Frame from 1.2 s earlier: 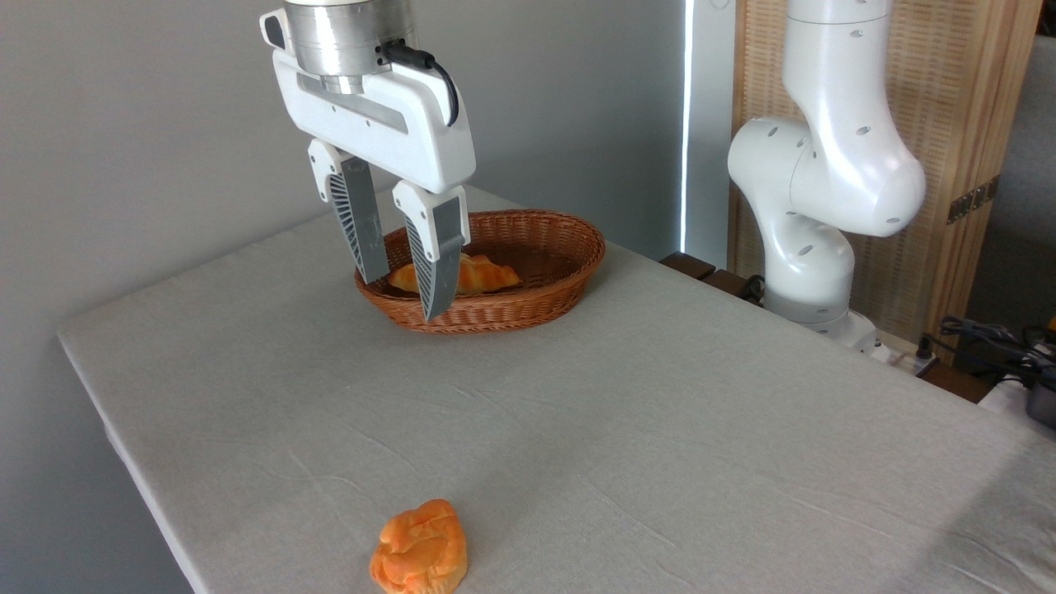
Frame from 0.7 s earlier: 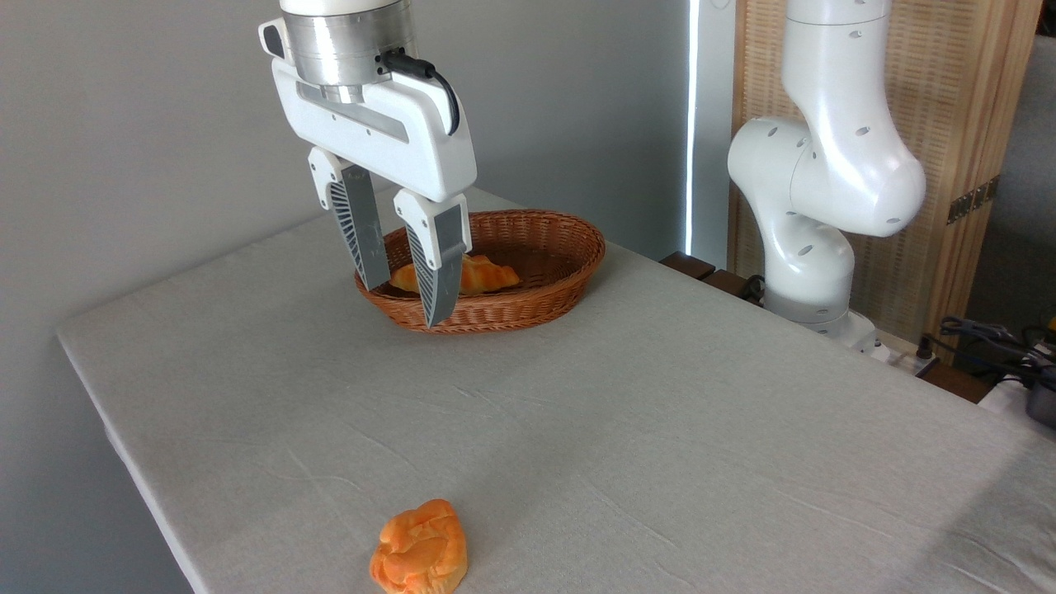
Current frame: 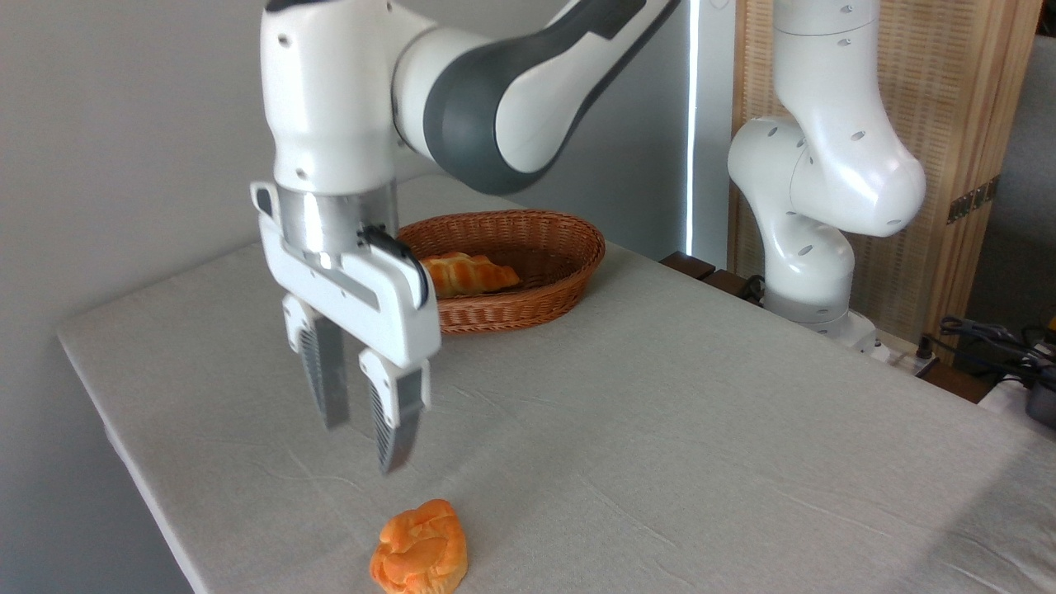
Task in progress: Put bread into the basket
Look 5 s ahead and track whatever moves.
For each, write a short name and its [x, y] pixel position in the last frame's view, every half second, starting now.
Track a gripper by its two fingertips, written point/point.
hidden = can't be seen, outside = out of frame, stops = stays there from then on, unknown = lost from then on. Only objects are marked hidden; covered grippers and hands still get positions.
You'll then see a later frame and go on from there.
round knotted orange bread roll: [419, 551] [419, 551] [419, 551] [408, 539] [398, 526] [465, 261] [531, 256] [526, 261] [533, 269] [540, 276] [540, 276]
white gripper with grey fingers: [337, 426]/[393, 472] [371, 513]/[421, 563] [386, 526]/[434, 574] [384, 516]/[420, 552] [381, 505]/[406, 530] [450, 249]/[469, 261] [520, 254]/[530, 262] [515, 262]/[527, 272] [504, 260]/[516, 272] [460, 267]/[482, 288] [396, 278]/[437, 313]

